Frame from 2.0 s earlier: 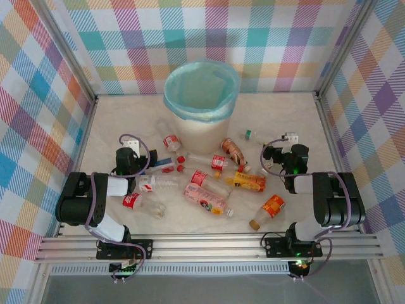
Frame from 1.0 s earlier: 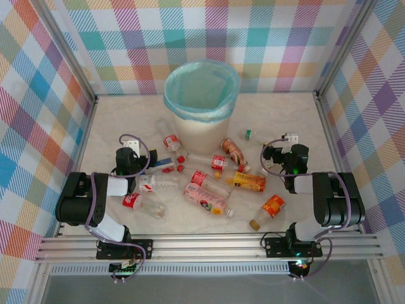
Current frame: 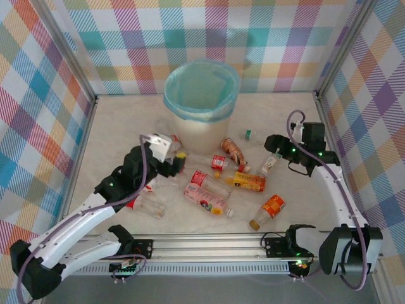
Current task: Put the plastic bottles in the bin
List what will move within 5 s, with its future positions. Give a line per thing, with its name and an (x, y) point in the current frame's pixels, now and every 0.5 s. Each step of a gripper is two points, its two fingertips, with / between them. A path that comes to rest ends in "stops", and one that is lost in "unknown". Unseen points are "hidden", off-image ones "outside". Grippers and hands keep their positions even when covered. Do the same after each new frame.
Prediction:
pink-label drink bottle: (208, 200) (208, 200) (208, 200) (209, 201) (209, 188) (209, 154) (210, 139) (213, 136) (212, 135) (211, 134) (200, 106)
robot's left gripper: (161, 143)/(181, 153) (188, 184)/(188, 206) (199, 191)/(194, 211) (202, 191)/(198, 209) (199, 193)/(197, 204) (196, 165)/(200, 177) (204, 147)/(212, 156) (208, 147)/(215, 156) (208, 147)/(215, 157) (206, 146)/(214, 156) (183, 131)/(202, 148)
robot's right gripper: (267, 143)/(281, 149) (248, 164)/(261, 169) (248, 165)/(262, 169) (247, 164)/(260, 169) (248, 162)/(261, 167) (250, 135)/(261, 136) (235, 101)/(242, 98) (222, 113)/(227, 107) (216, 118)/(222, 111) (216, 116)/(219, 113) (210, 92)/(215, 89)

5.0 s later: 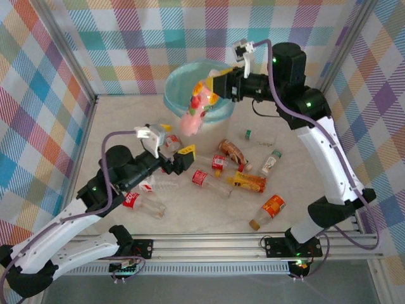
pink-label drink bottle: (199, 105) (194, 95) (190, 95) (187, 106) hidden hidden hidden hidden hidden hidden hidden
clear cola bottle with red label: (142, 204) (142, 204) (142, 204) (142, 204) (142, 204) (142, 204) (142, 204) (142, 204) (141, 204) (138, 204) (125, 195)
robot's left gripper: (172, 128)/(194, 144) (143, 129)/(171, 142) (128, 135)/(157, 142) (128, 141)/(157, 146) (127, 141)/(156, 146) (127, 145)/(156, 148) (137, 180)/(159, 170) (142, 211)/(158, 194) (148, 217)/(161, 201) (148, 216)/(157, 204) (133, 207)/(139, 197)
robot's right gripper: (208, 81)/(213, 78) (194, 57)/(200, 54) (185, 87)/(189, 83) (182, 102)/(187, 96) (183, 90)/(189, 83) (194, 72)/(203, 64) (209, 110)/(218, 103) (215, 131)/(225, 125) (215, 132)/(224, 127) stops

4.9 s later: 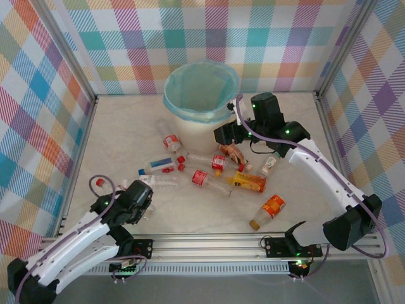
clear cola bottle with red label: (128, 199) (103, 162) (149, 111) (190, 127) (198, 135) (198, 134) (196, 120) (196, 81) (198, 89) (200, 97) (202, 106)
robot's left gripper: (138, 211)/(145, 201) (118, 177)/(128, 169) (151, 137)/(163, 137) (182, 149)/(190, 156) (189, 156)/(195, 165) (189, 157)/(195, 165) (173, 143)/(191, 159) (136, 122)/(163, 125) (142, 123)/(170, 125) (141, 130)/(169, 131) (139, 135)/(166, 135)
robot's right gripper: (213, 134)/(223, 128) (212, 126)/(222, 120) (210, 113)/(218, 105) (207, 107)/(213, 99) (205, 108)/(209, 103) (206, 108)/(208, 105) (205, 96)/(209, 92) (205, 53)/(211, 49) (202, 49)/(208, 45) (196, 71)/(202, 67) (195, 88)/(200, 85)

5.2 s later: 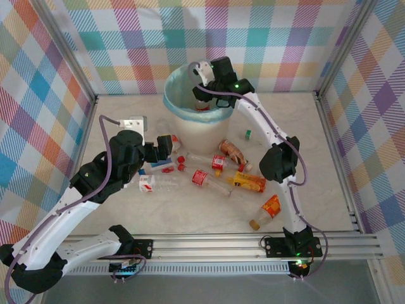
clear water bottle with white cap: (154, 183) (154, 183) (154, 183) (154, 183) (154, 183) (154, 183) (152, 182) (125, 170) (122, 149) (175, 133) (202, 133)
robot's left gripper: (138, 136)/(165, 136) (136, 138)/(163, 137) (130, 152)/(156, 146) (135, 174)/(157, 161) (152, 190)/(168, 171) (163, 194)/(175, 173) (168, 195)/(176, 178) (149, 187)/(156, 174) (124, 146)/(137, 139) (175, 140)/(187, 147) (198, 158)/(205, 170)
robot's right gripper: (196, 91)/(201, 88) (193, 74)/(203, 68) (196, 71)/(205, 63) (200, 125)/(209, 117) (210, 148)/(219, 142) (213, 155)/(223, 148) (213, 155)/(224, 148) (211, 153)/(221, 147) (208, 134)/(219, 126) (214, 124)/(225, 113) (211, 123)/(220, 112)

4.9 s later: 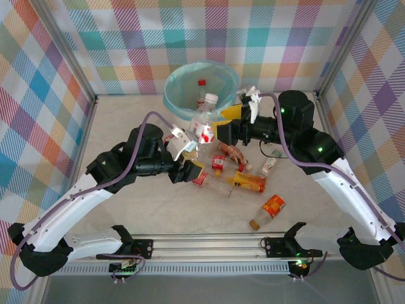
clear water bottle with white cap: (201, 132) (204, 137) (206, 143) (204, 135) (202, 128) (202, 115) (202, 101) (204, 102) (206, 109) (205, 112) (202, 111)
robot's left gripper: (196, 156)/(203, 166) (198, 160)/(204, 172) (198, 162)/(203, 176) (193, 159)/(202, 178) (176, 149)/(192, 174) (152, 140)/(176, 157) (144, 135)/(171, 145) (140, 135)/(169, 143) (136, 138)/(164, 144) (133, 140)/(162, 144) (157, 147)/(182, 142)
robot's right gripper: (212, 125)/(221, 114) (211, 122)/(218, 113) (209, 118)/(216, 110) (212, 114)/(215, 111) (211, 101)/(215, 97) (204, 80)/(209, 75) (196, 61)/(201, 56) (199, 82)/(204, 78) (201, 94)/(207, 90) (198, 82)/(210, 75) (218, 82)/(231, 73)

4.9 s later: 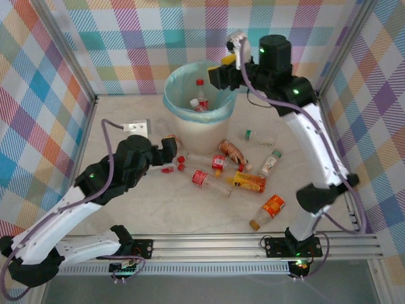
clear cola bottle with red label: (207, 181) (207, 181) (207, 181) (206, 182) (203, 180) (188, 172) (171, 142) (194, 144) (203, 151) (205, 154) (207, 155)
robot's left gripper: (144, 140)/(171, 139) (189, 176)/(210, 164) (212, 194)/(230, 179) (211, 198)/(226, 185) (206, 199)/(217, 190) (197, 192)/(208, 185) (170, 167)/(183, 164) (188, 159)/(198, 168) (198, 163)/(206, 172) (199, 166)/(207, 176) (203, 168)/(210, 178)
robot's right gripper: (208, 71)/(221, 62) (240, 122)/(255, 112) (247, 135)/(263, 124) (249, 135)/(265, 124) (248, 136)/(263, 125) (245, 134)/(261, 123) (234, 124)/(248, 112) (218, 119)/(225, 106) (219, 127)/(220, 111) (218, 128)/(217, 114) (214, 128)/(212, 120)

